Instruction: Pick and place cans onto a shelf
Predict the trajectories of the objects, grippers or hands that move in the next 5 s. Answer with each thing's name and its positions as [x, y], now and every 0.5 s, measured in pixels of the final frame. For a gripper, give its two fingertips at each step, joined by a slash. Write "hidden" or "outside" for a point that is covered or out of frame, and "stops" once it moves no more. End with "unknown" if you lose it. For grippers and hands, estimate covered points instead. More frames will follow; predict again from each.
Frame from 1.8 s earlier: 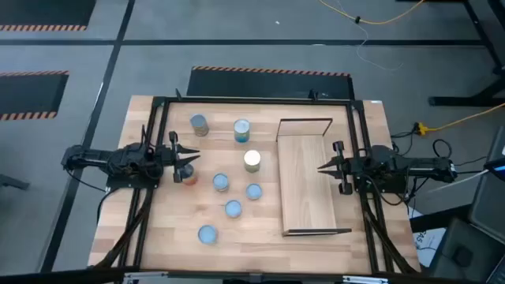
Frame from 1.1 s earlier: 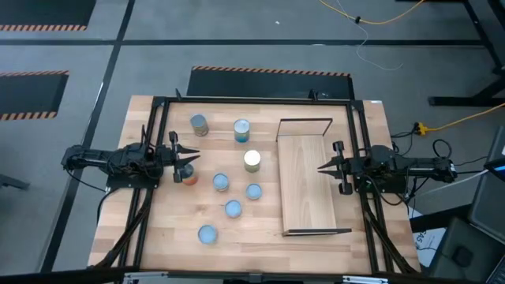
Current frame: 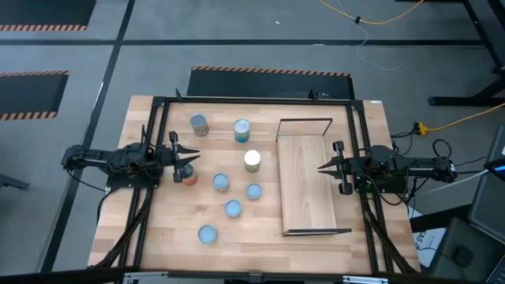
tall green can: [252, 161] [252, 161] [252, 161] [252, 161] [252, 161] [252, 161] [252, 161] [252, 161] [252, 161] [255, 161] [268, 155]
robot's right gripper: [318, 171]/[318, 169] [318, 171]/[318, 169] [320, 171]/[317, 164] [330, 165]/[326, 154] [307, 162]/[305, 150] [274, 166]/[272, 154] [259, 174]/[256, 164] [256, 170]/[254, 160] [256, 168]/[254, 163] [255, 166]/[255, 166] [261, 158]/[261, 158]

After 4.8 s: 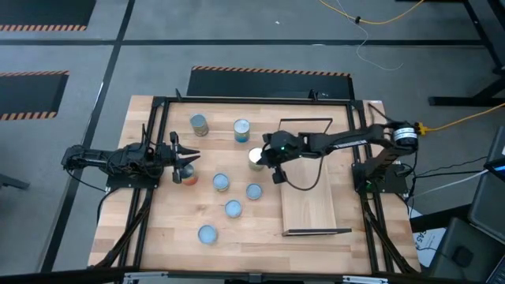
tall green can: [256, 159] [285, 148] [310, 140] [319, 141] [314, 143] stops
robot's right gripper: [257, 163]/[257, 163] [278, 150]/[278, 150] [318, 142]/[318, 142] [319, 144]/[319, 144] [313, 144]/[313, 144] [313, 144]/[313, 144] [312, 145]/[312, 145] [311, 146]/[312, 144] [310, 149]/[313, 141] [307, 151]/[310, 142] [298, 155]/[299, 145]

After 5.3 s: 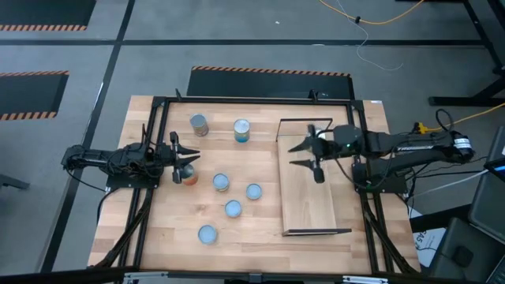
short red can: [233, 209] [233, 209] [233, 209] [233, 209] [233, 209] [233, 209] [234, 207] [236, 204] [244, 191] [265, 168] [288, 150]
robot's right gripper: [289, 163]/[287, 153] [268, 179]/[265, 169] [253, 200]/[247, 191] [249, 205]/[242, 198] [245, 209]/[238, 203] [244, 212]/[237, 207] [242, 212]/[238, 208] [241, 210]/[240, 209] [245, 203]/[245, 203] [272, 174]/[272, 173] [289, 161]/[289, 161]

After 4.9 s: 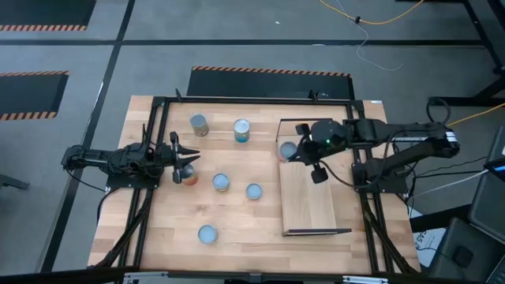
robot's right gripper: [290, 161]/[289, 161] [289, 153]/[289, 153] [290, 150]/[290, 149] [290, 151]/[290, 151] [288, 152]/[288, 151] [289, 150]/[289, 150] [289, 151]/[289, 149] [289, 151]/[289, 149] [289, 154]/[289, 147] [289, 154]/[289, 144] [288, 145]/[288, 135]

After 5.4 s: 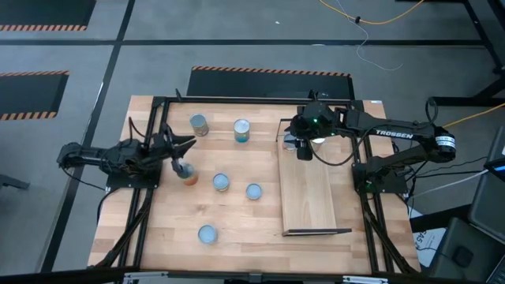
tall can with yellow and white label: [199, 125] [199, 125] [199, 125] [199, 125] [199, 126] [201, 127] [203, 128] [210, 134] [225, 148] [248, 150] [255, 156]
robot's left gripper: [195, 137]/[196, 140] [200, 126]/[202, 129] [202, 127]/[203, 130] [201, 127]/[202, 129] [201, 126]/[203, 129] [202, 127]/[203, 129] [203, 127]/[203, 128] [211, 135]/[211, 135] [225, 150]/[225, 150] [243, 151]/[243, 151] [256, 160]/[256, 160]

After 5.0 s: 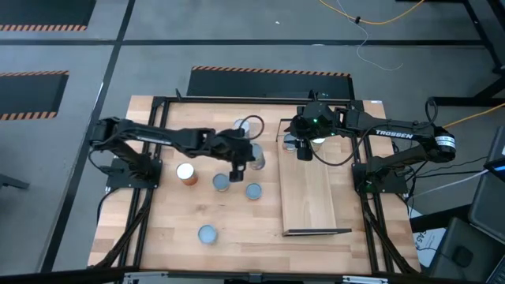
robot's left gripper: [256, 160]/[256, 160] [256, 163]/[256, 163] [256, 160]/[256, 160] [257, 161]/[257, 161] [258, 159]/[258, 163] [259, 155]/[259, 160] [245, 139]/[246, 145] [227, 151]/[227, 156] [225, 157]/[225, 162] stops
robot's right gripper: [285, 142]/[285, 132] [285, 142]/[285, 132] [285, 142]/[285, 132] [285, 144]/[284, 133] [284, 144]/[284, 134] [283, 144]/[283, 134] [274, 151]/[272, 140] [257, 165]/[255, 154] [251, 171]/[249, 161] [252, 166]/[251, 157] [252, 165]/[251, 156]

